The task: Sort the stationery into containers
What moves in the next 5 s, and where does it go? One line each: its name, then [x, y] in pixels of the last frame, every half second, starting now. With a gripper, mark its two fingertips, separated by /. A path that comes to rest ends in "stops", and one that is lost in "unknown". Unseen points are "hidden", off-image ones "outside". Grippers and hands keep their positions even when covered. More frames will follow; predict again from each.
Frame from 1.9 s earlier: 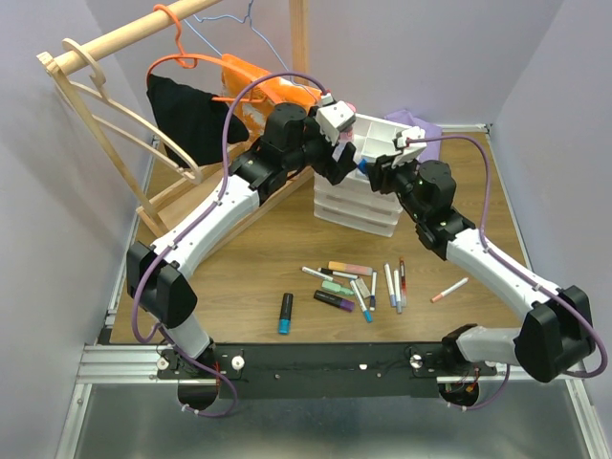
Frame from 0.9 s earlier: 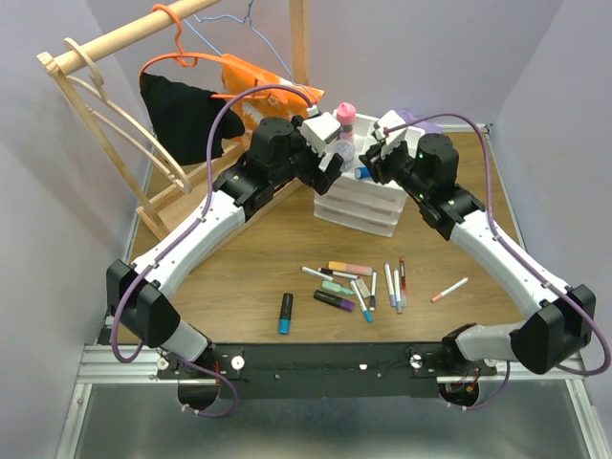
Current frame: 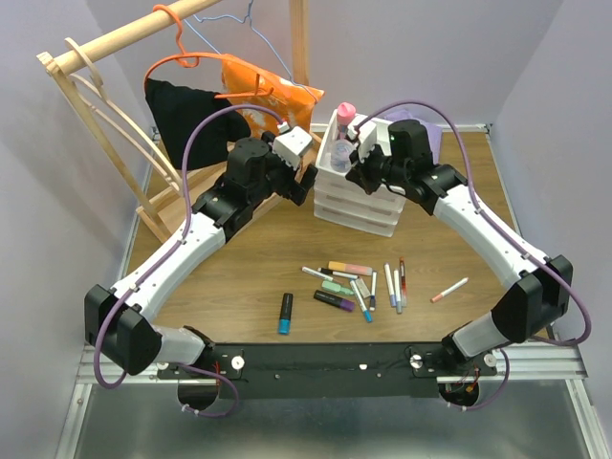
blue-capped grey glue stick: hidden hidden hidden [370, 171] hidden hidden hidden hidden hidden [382, 164] [382, 164]
robot's left gripper: [286, 158]/[313, 179] [286, 157]/[313, 177] [287, 158]/[314, 177] [287, 158]/[315, 178] [287, 160]/[315, 179] [287, 161]/[315, 180] [287, 161]/[315, 180] [287, 162]/[315, 181] [288, 162]/[315, 181] [288, 162]/[315, 180] [283, 188]/[307, 211]
robot's right gripper: [345, 176]/[345, 176] [352, 172]/[352, 172] [362, 162]/[362, 162] [362, 162]/[373, 149] [365, 175]/[371, 160] [363, 174]/[367, 161] [363, 166]/[366, 158] [372, 160]/[379, 154] [375, 159]/[384, 155] [379, 145]/[397, 138] [387, 181]/[404, 168]

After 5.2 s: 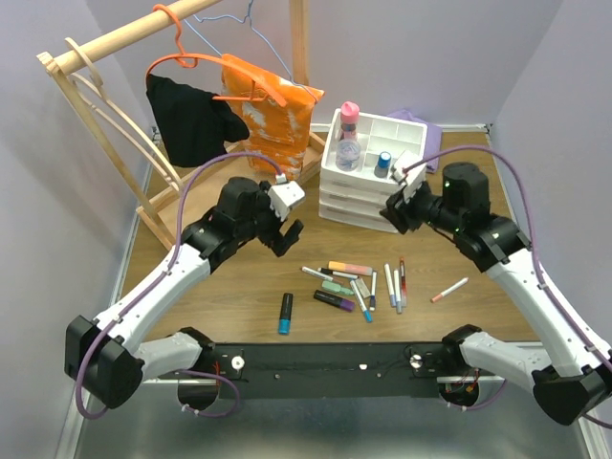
small grey eraser: [362, 288] [362, 288] [362, 288] hidden hidden hidden [350, 239] hidden hidden hidden hidden
robot's left gripper: [278, 212]/[298, 238] [266, 241]/[281, 268] [252, 228]/[272, 253] [242, 220]/[265, 243] [243, 216]/[266, 239] [243, 214]/[267, 236] [243, 210]/[268, 233] [248, 196]/[272, 219] [251, 186]/[276, 209] stops
robot's right gripper: [380, 213]/[391, 198] [369, 276]/[373, 262] [357, 280]/[366, 270] [360, 284]/[369, 276] [360, 289]/[368, 282] [361, 288]/[362, 287] [360, 265]/[360, 265] [365, 175]/[365, 175] [404, 156]/[404, 156] [402, 159]/[402, 159] [395, 145]/[406, 140]

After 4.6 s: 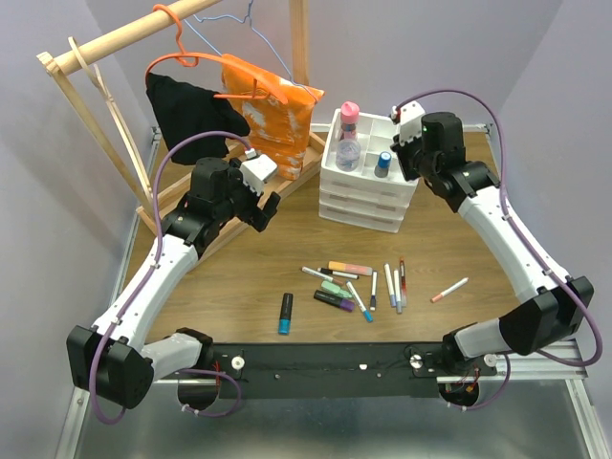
robot's left gripper: [252, 187]/[276, 209] [253, 190]/[277, 213] [233, 201]/[260, 220] [218, 208]/[248, 225] [220, 211]/[249, 227] [220, 214]/[249, 230] [220, 215]/[249, 230] [220, 216]/[249, 230] [223, 200]/[252, 216] [227, 198]/[256, 214] [230, 198]/[257, 215]
robot's right gripper: [402, 159]/[402, 159] [381, 162]/[394, 152] [330, 259]/[336, 247] [335, 293]/[340, 282] [334, 292]/[338, 284] [333, 293]/[338, 286] [333, 295]/[339, 287] [337, 283]/[337, 283] [325, 213]/[325, 213] [394, 121]/[394, 121] [403, 123]/[403, 123]

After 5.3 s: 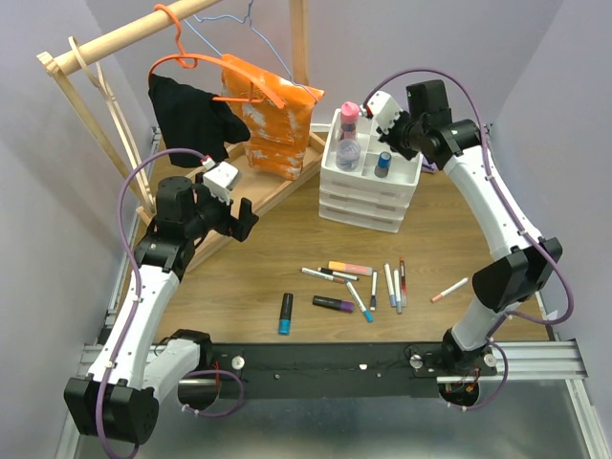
robot's left gripper: [230, 199]/[258, 216] [232, 200]/[259, 217] [264, 220]/[283, 247] [281, 255]/[293, 278] [285, 280]/[285, 305] [288, 307]/[266, 322] [295, 311]/[273, 321] [291, 316]/[271, 324] [293, 319]/[280, 323] [301, 310]/[293, 313] [351, 249]/[343, 257]
robot's right gripper: [396, 143]/[396, 143] [392, 153]/[400, 141] [410, 142]/[425, 131] [413, 201]/[429, 190] [420, 193]/[436, 181] [427, 191]/[443, 178] [428, 193]/[444, 180] [429, 194]/[446, 180] [430, 194]/[446, 181] [429, 196]/[443, 184] [431, 193]/[443, 185]

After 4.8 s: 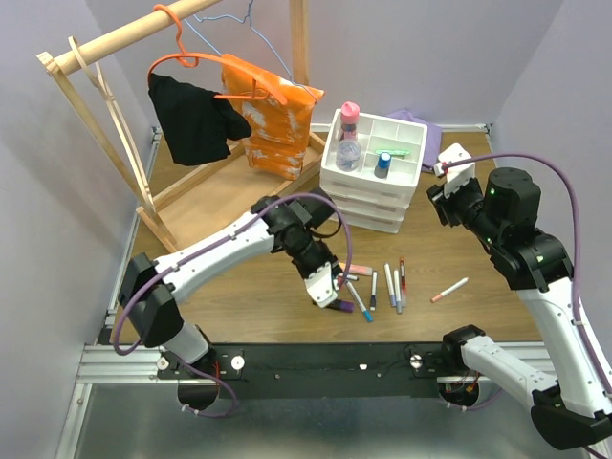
black highlighter with blue cap: hidden [390, 163] [406, 102] [400, 104] [395, 106] [394, 111] [392, 120] [390, 131] stops
robot's left gripper: [334, 274]/[326, 280] [396, 156]/[393, 169] [410, 92]/[414, 101] [402, 92]/[407, 99] [396, 99]/[401, 107] [394, 102]/[399, 110] [393, 96]/[403, 111] [386, 94]/[398, 113] [305, 158]/[320, 184] [319, 282]/[315, 301] [348, 300]/[346, 315]
robot's right gripper: [430, 194]/[443, 184] [433, 186]/[462, 172] [438, 165]/[472, 158] [439, 163]/[472, 157] [437, 163]/[470, 157] [436, 163]/[469, 157] [437, 163]/[469, 158] [436, 165]/[468, 159] [396, 216]/[411, 199] [380, 196]/[401, 182] [427, 162]/[454, 153]

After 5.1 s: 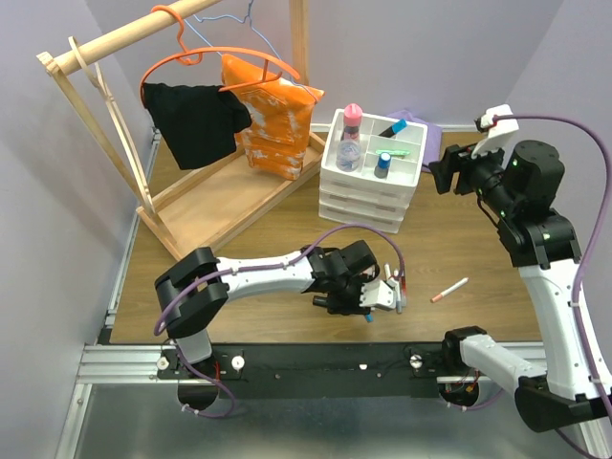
black highlighter with purple cap: [333, 303] [333, 303] [339, 288] [382, 181] [400, 128] hidden hidden hidden [393, 130] stops
robot's left gripper: [349, 300]/[347, 315] [345, 300]/[344, 311] [352, 299]/[351, 306] [396, 159]/[398, 168] [414, 116]/[417, 124] [403, 110]/[406, 118] [401, 117]/[405, 124] [401, 94]/[413, 115] [346, 196]/[348, 218] [317, 259]/[318, 276] [280, 221]/[289, 237]
robot's right gripper: [431, 163]/[459, 154] [434, 167]/[462, 160] [434, 169]/[462, 162] [441, 164]/[470, 159] [444, 162]/[473, 158] [444, 169]/[473, 167] [445, 173]/[474, 171] [447, 174]/[475, 172] [446, 188]/[474, 185] [419, 217]/[434, 205] [359, 260]/[364, 242]

